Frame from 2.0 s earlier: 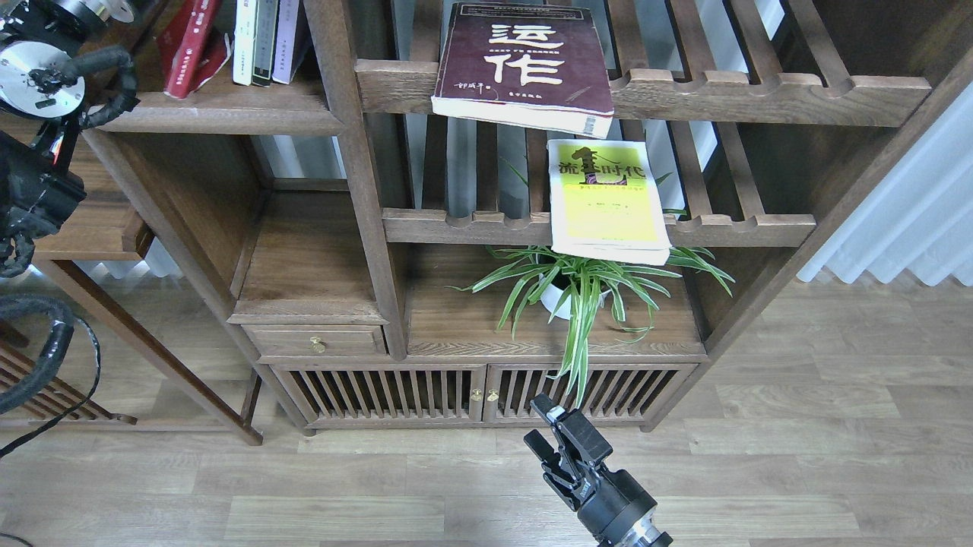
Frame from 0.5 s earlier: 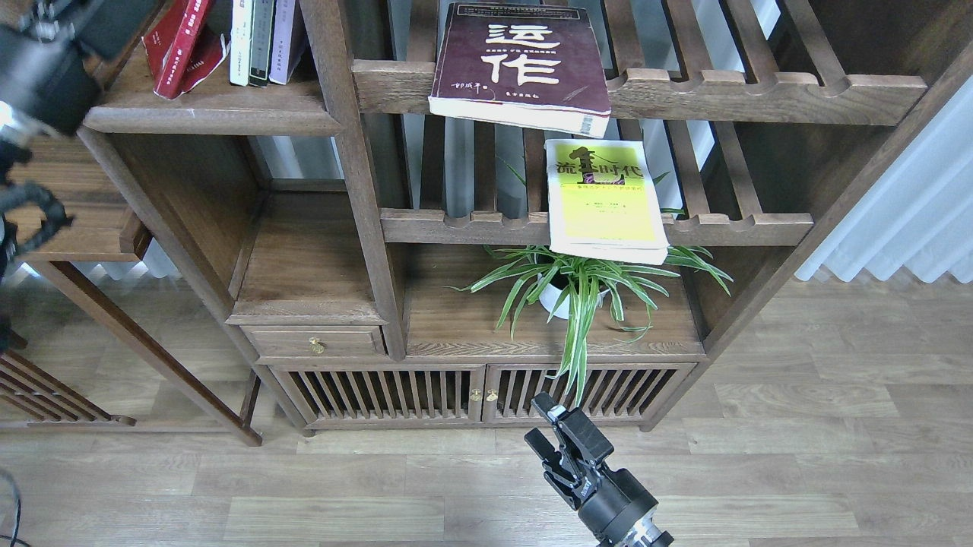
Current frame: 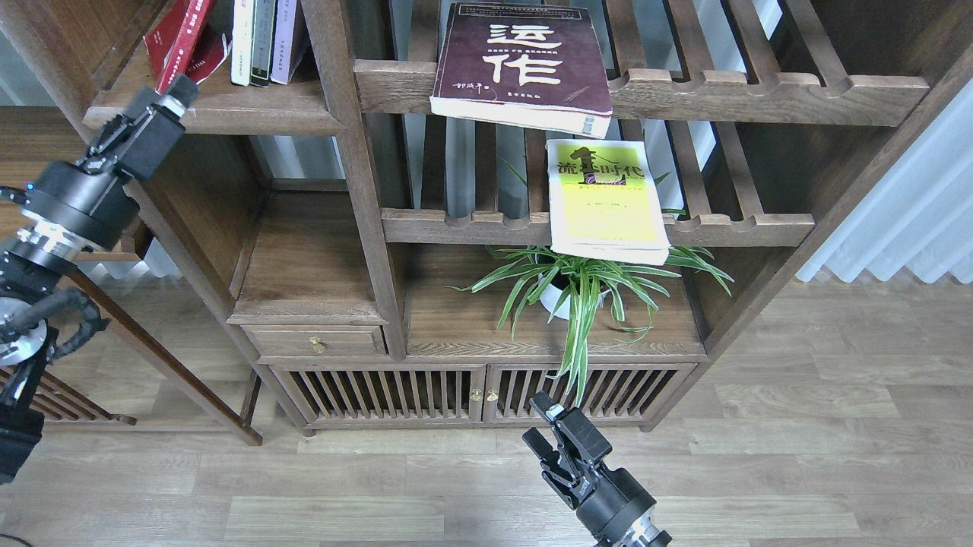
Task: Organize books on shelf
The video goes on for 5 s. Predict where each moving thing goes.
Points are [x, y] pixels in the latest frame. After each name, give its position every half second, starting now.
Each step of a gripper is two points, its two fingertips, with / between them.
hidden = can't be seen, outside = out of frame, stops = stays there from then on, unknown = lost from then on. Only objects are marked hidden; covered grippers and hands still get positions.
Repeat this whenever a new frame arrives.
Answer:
yellow-green book: [607, 201] [607, 201] [607, 201] [607, 201] [607, 201] [605, 199] [565, 219] [525, 250] [436, 356] [422, 392] [417, 412]
robot's left gripper: [148, 57]/[224, 123] [222, 177]/[285, 228] [268, 245]/[325, 289] [254, 251]/[314, 293] [246, 259]/[306, 300] [235, 263]/[296, 303] [227, 272]/[288, 311] [211, 303]/[274, 337] [266, 335]/[325, 366] [330, 324]/[388, 357] [377, 363]/[418, 393]
robot's right gripper: [552, 400]/[502, 435] [550, 401]/[500, 436] [557, 350]/[505, 383] [591, 268]/[536, 291] [627, 240]/[573, 255] [630, 233]/[616, 234] [619, 230]/[615, 230] [560, 272]/[557, 273] [478, 374]/[472, 378] [464, 409]/[459, 414] [451, 424]/[446, 429]

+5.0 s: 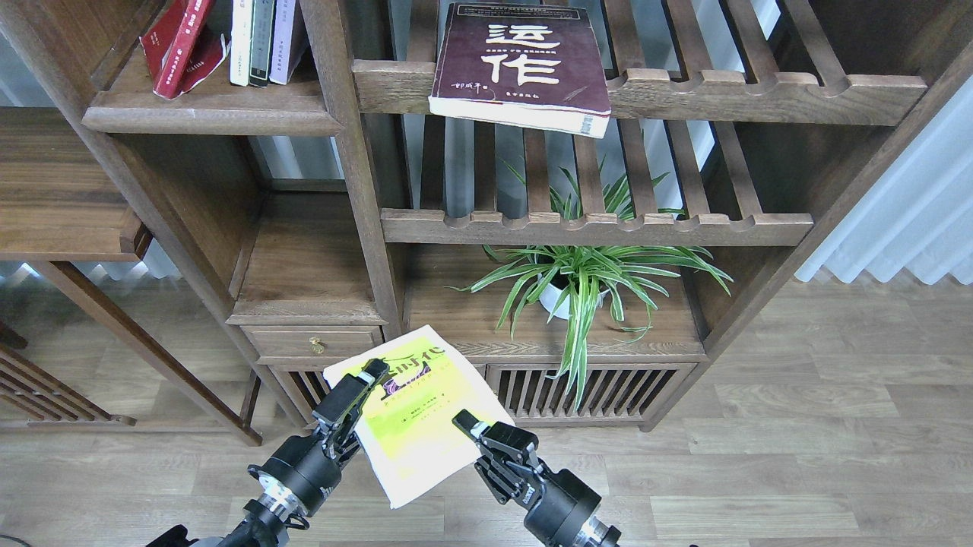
yellow-green book: [417, 413] [410, 413] [371, 394] [211, 306] [129, 129] [49, 30] [52, 21] [103, 15] [152, 9] hidden [188, 11]
robot's left gripper: [379, 363]/[418, 392] [396, 383]/[397, 384] [356, 373]/[356, 373] [190, 255]/[191, 255] [80, 54]/[81, 55] outside outside outside outside outside outside
robot's right gripper: [450, 425]/[445, 430] [447, 439]/[441, 444] [474, 420]/[429, 473] [494, 403]/[448, 452] [495, 399]/[450, 447] stops

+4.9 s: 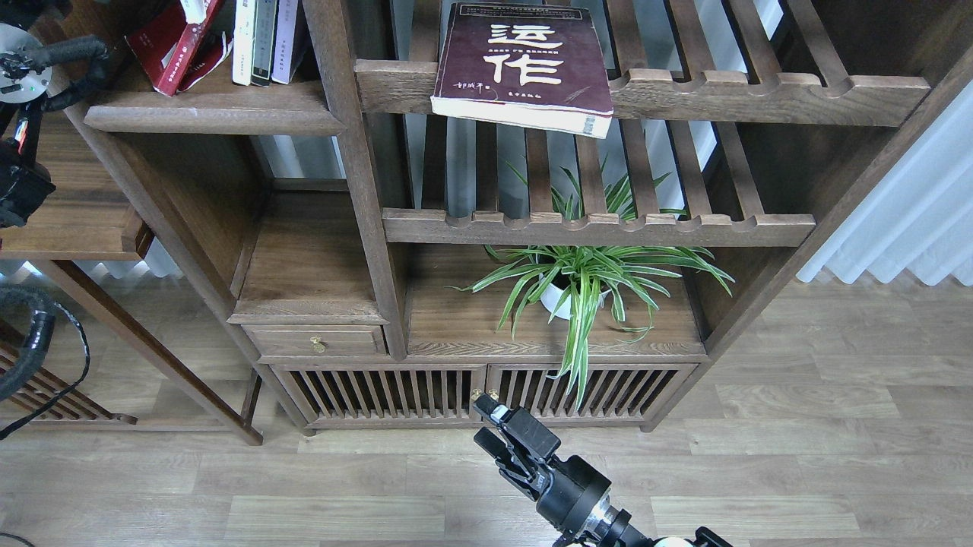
yellow-green book: [193, 8] [167, 25] [143, 41] stops
maroon book with white characters: [523, 68] [523, 68] [523, 68] [523, 68] [523, 68] [523, 68] [523, 68] [522, 66] [469, 128] [465, 245] [472, 345]
robot's left gripper: outside outside outside outside/[179, 25] [118, 128]/[196, 188] [133, 203]/[205, 254] [133, 207]/[204, 257] [135, 212]/[205, 262] [132, 228]/[202, 276] [212, 313]/[273, 350] [306, 372]/[365, 401]
robot's right gripper: [497, 396]/[452, 443] [503, 391]/[457, 437] [505, 389]/[459, 434] [533, 328]/[481, 365] [524, 237]/[466, 278] [525, 154]/[461, 196] [532, 90]/[473, 125] [558, 84]/[555, 85] [485, 140]/[481, 142] [502, 281]/[499, 284] [495, 374]/[492, 377]

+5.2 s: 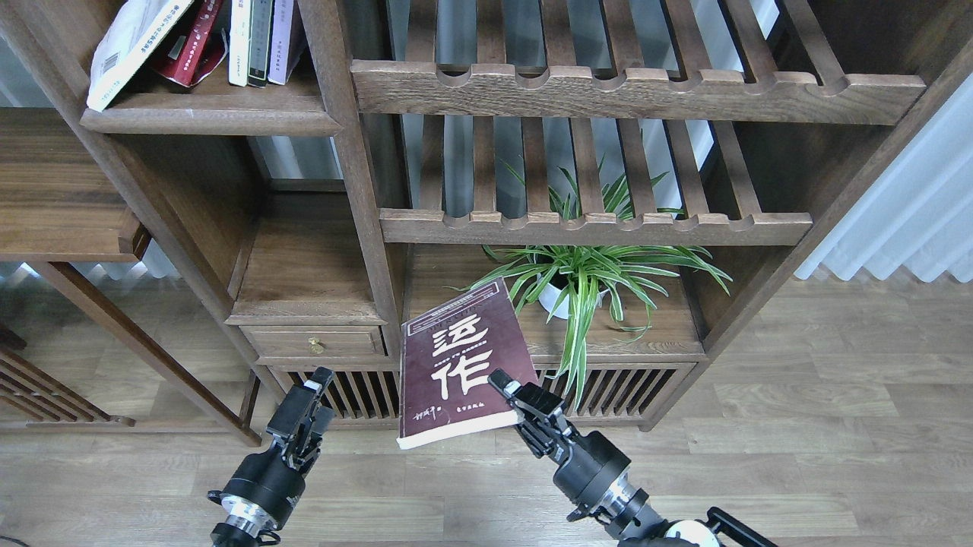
yellow-green book: [141, 38] [141, 38] [141, 38] [141, 38] [141, 38] [141, 38] [143, 37] [150, 30] [154, 25] stops
maroon book with white characters: [465, 366] [411, 430] [411, 426] [381, 416] [314, 370] [247, 246] [192, 95] [103, 31] [95, 9] [191, 15] [181, 3]
robot's left gripper: [314, 374]/[374, 401] [348, 395]/[404, 423] [403, 408]/[403, 409] [373, 399]/[373, 399] [288, 369]/[288, 369] [233, 248]/[233, 248] outside outside outside outside outside
robot's right gripper: [486, 383]/[483, 386] [436, 432]/[432, 435] [428, 463]/[422, 470] [464, 439]/[444, 460] [512, 406]/[468, 449] [523, 402]/[479, 444] [525, 397]/[480, 438] stops

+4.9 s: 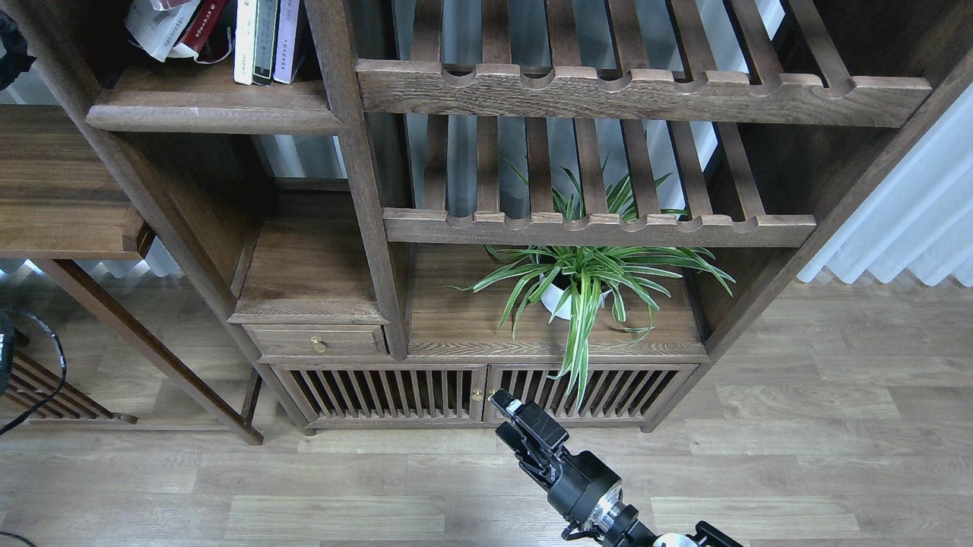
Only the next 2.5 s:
maroon book with white characters: [172, 3] [213, 5] [201, 9] [202, 18] [214, 26] [214, 26]
red book: [202, 26] [186, 30] [164, 30] stops
robot's left gripper: outside outside outside outside outside [99, 31]/[196, 94]

